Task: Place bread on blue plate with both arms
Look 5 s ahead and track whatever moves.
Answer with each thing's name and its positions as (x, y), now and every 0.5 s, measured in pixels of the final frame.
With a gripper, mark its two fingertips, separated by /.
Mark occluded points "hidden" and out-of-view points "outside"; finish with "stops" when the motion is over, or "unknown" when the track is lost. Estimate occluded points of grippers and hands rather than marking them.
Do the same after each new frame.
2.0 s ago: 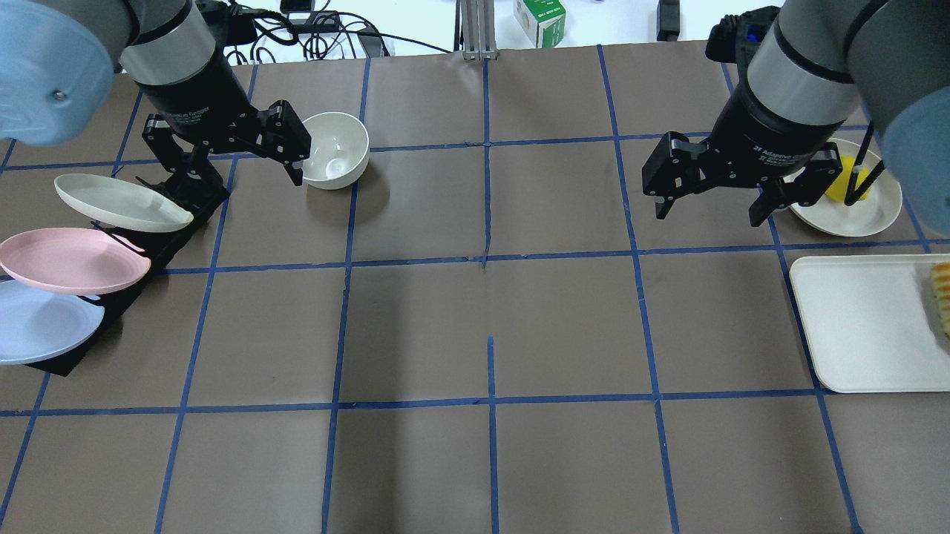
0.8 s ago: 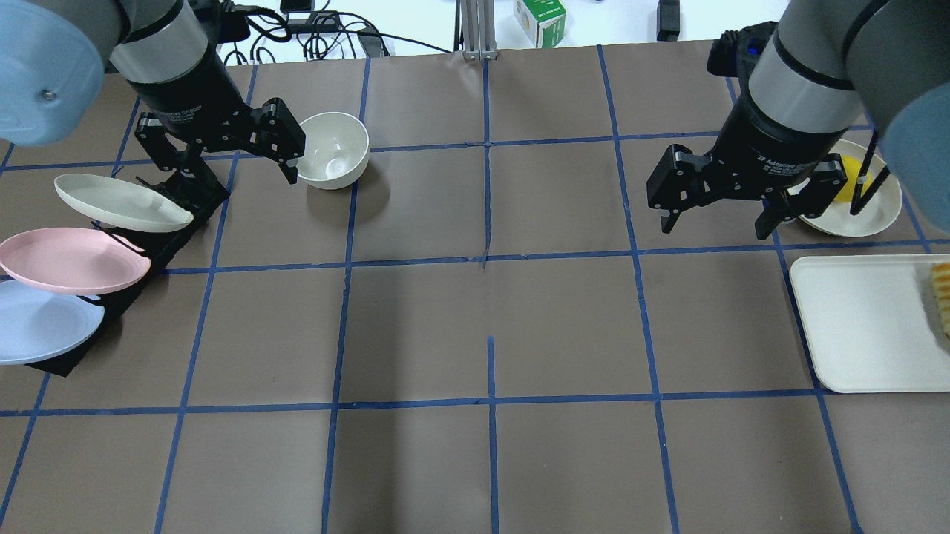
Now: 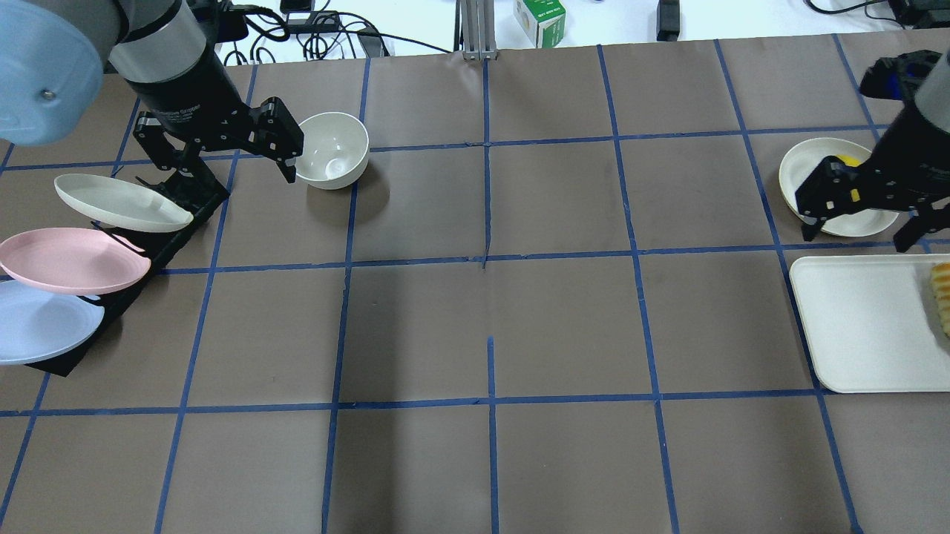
striped bread loaf: (949, 300) (949, 300) (949, 300) (949, 300) (949, 300) (949, 300) (949, 298) (942, 273) (900, 251) (817, 234) (778, 238)
blue plate: (25, 320) (25, 320) (25, 320) (25, 320) (25, 320) (25, 320) (25, 320) (25, 317) (23, 313) (6, 304) (0, 299)
robot's left gripper: (217, 189)/(291, 181) (211, 188)/(285, 180) (68, 195)/(145, 171) outside outside outside outside outside outside outside outside
robot's right gripper: (810, 236)/(896, 246) (916, 257)/outside outside outside outside (949, 312)/outside outside outside (903, 259)/(911, 258) (817, 243)/(825, 243) (775, 247)/(783, 247)

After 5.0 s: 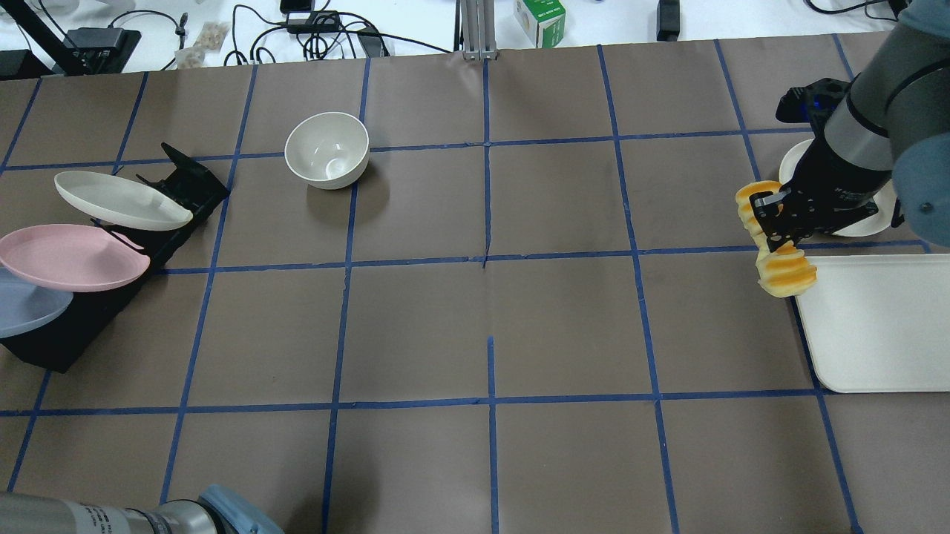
striped bread loaf: (775, 239) (757, 239) (735, 241) (731, 243) (730, 245) (727, 249) (725, 252) (717, 248) (699, 239) (644, 228) (575, 224)
blue plate: (0, 298) (0, 276) (0, 253) (0, 217) (120, 169) (352, 189) (445, 225) (470, 246) (478, 253) (488, 257) (488, 257)
robot's left gripper: outside outside outside outside (45, 184)/(45, 184) (292, 191)/(292, 191) (396, 234)/(396, 234) (417, 255)/(417, 255) (429, 257)/(429, 257) (441, 257)/(441, 257) (421, 234)/(451, 225)
robot's right gripper: (773, 247)/(781, 247) (754, 248)/(762, 248) (730, 251)/(738, 251) (727, 252)/(735, 253) (727, 253)/(735, 254) (725, 258)/(733, 258) (723, 262)/(730, 262) (720, 259)/(727, 259) (701, 250)/(709, 250) (641, 237)/(648, 237) (573, 230)/(580, 230)

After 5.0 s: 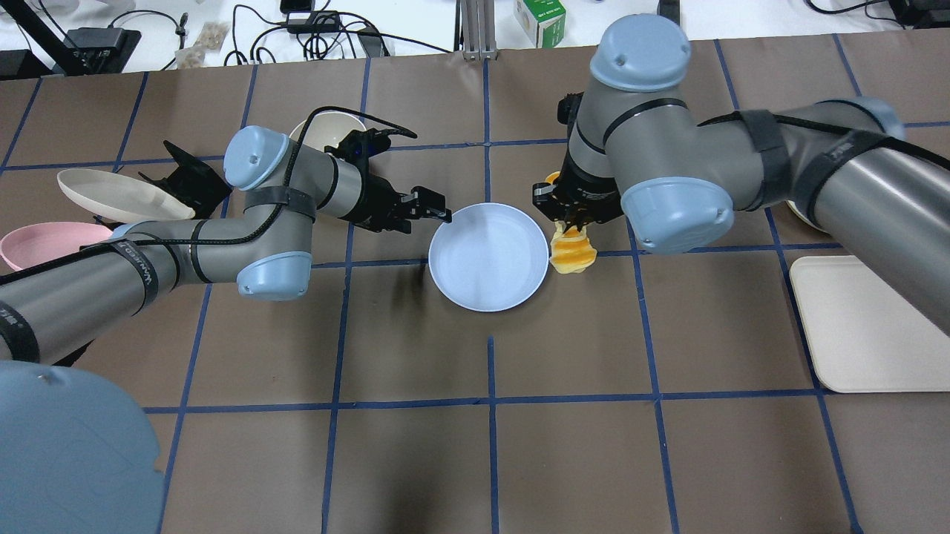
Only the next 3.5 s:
striped bread loaf: (568, 224) (517, 237) (485, 249) (488, 254) (490, 258) stops
robot's left gripper: (416, 229)/(450, 220) (377, 179)/(419, 164) (292, 181)/(350, 168) (229, 188)/(298, 182) (211, 197)/(284, 193) (230, 191)/(305, 183) (248, 175)/(324, 170) (249, 174)/(324, 168)
robot's right gripper: (567, 231)/(573, 231) (511, 242)/(517, 243) (483, 257)/(489, 258) (481, 266)/(488, 266) (459, 252)/(508, 257) (493, 204)/(550, 210) (604, 176)/(675, 182) (643, 183)/(721, 188)

